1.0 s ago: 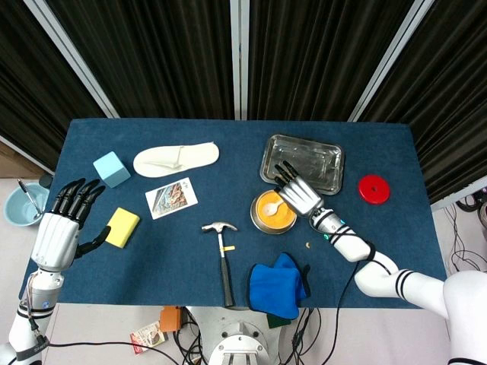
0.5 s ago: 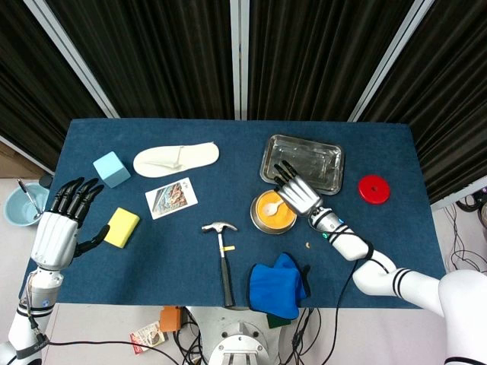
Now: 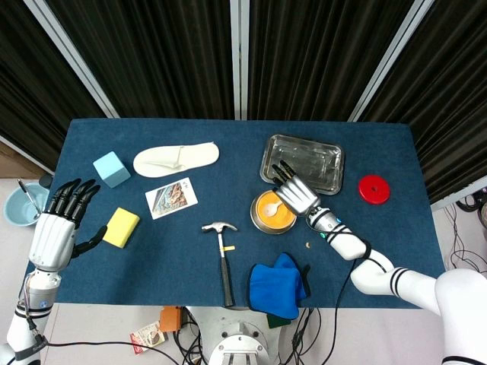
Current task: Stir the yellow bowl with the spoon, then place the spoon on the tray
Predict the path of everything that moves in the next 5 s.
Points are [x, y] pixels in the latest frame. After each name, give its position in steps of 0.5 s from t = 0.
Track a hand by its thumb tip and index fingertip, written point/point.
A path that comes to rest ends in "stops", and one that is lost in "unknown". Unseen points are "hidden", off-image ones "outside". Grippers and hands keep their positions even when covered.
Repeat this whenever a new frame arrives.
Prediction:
white plastic spoon: [281, 202] [288, 195] [291, 184] [282, 191] [283, 196] [288, 191] [287, 183] [281, 188] [280, 194] [286, 193] [287, 192]
left robot hand: [106, 227]/[100, 186] [104, 229]/[97, 188] [102, 231]/[94, 190] [100, 232]/[92, 191] [102, 232]/[95, 191] [105, 231]/[98, 190] [102, 232]/[95, 191] [99, 234]/[91, 194] [99, 234]/[91, 194] [102, 233]/[95, 192] [104, 232]/[97, 192]
right robot hand: [294, 189]/[282, 160] [296, 182]/[282, 154] [290, 182]/[268, 160] [284, 187]/[260, 167] [288, 187]/[270, 162] [294, 181]/[283, 154] [286, 182]/[271, 168] [280, 188]/[266, 176] [280, 192]/[265, 178] [290, 185]/[272, 159] [294, 180]/[279, 148]

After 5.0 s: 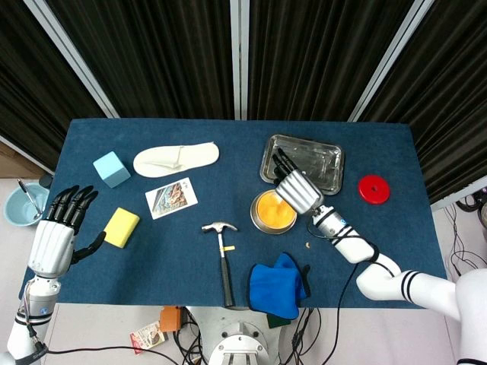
white plastic spoon: [287, 192] [277, 183] [273, 182] [277, 181] [278, 183] [280, 183] [286, 183] [292, 178] [303, 170] [306, 172] [301, 175]
right robot hand: [294, 180]/[279, 148] [277, 182]/[263, 170] [276, 182]/[259, 170] [279, 182]/[265, 168] [279, 184]/[267, 170] [281, 183]/[270, 169] [286, 183]/[277, 168] [297, 173]/[291, 151] [315, 158]/[312, 126] [317, 162]/[317, 131] [324, 165]/[322, 136]

